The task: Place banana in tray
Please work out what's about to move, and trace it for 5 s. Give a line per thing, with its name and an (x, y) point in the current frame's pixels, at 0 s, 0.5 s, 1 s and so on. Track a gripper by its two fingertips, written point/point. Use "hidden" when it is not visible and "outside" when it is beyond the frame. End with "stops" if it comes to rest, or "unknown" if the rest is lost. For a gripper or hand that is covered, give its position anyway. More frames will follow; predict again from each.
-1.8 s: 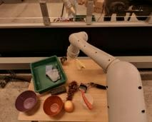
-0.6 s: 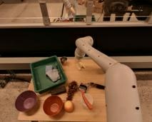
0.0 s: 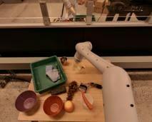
peeled yellow banana: (80, 65) (80, 65) (80, 65) (80, 65) (79, 65) (80, 65) (74, 60) (70, 58) (68, 59) (66, 60) (63, 60)
robot's right gripper: (74, 68)/(76, 57) (75, 69)/(78, 59) (77, 69)/(80, 60) (77, 67)/(79, 63) (78, 66)/(78, 65) (78, 65)/(78, 65) (75, 61)/(75, 60) (66, 54)/(66, 53) (51, 56)/(50, 55) (49, 57)/(48, 56) (49, 58)/(49, 57)

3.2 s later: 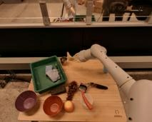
peeled yellow banana: (72, 58) (70, 59) (67, 59) (65, 60) (62, 61) (60, 61) (57, 62) (55, 63) (52, 64) (50, 64) (47, 65)
robot's right gripper: (73, 58)/(72, 57) (60, 54)/(59, 53) (48, 56)/(48, 55) (51, 57)/(50, 56) (48, 58)/(47, 57) (50, 59)/(50, 58) (49, 60)/(48, 59) (50, 63)/(47, 59) (51, 64)/(48, 61) (52, 64)/(49, 62) (53, 67)/(48, 62)

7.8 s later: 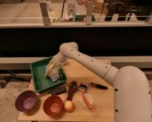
peeled yellow banana: (49, 69) (54, 78) stops

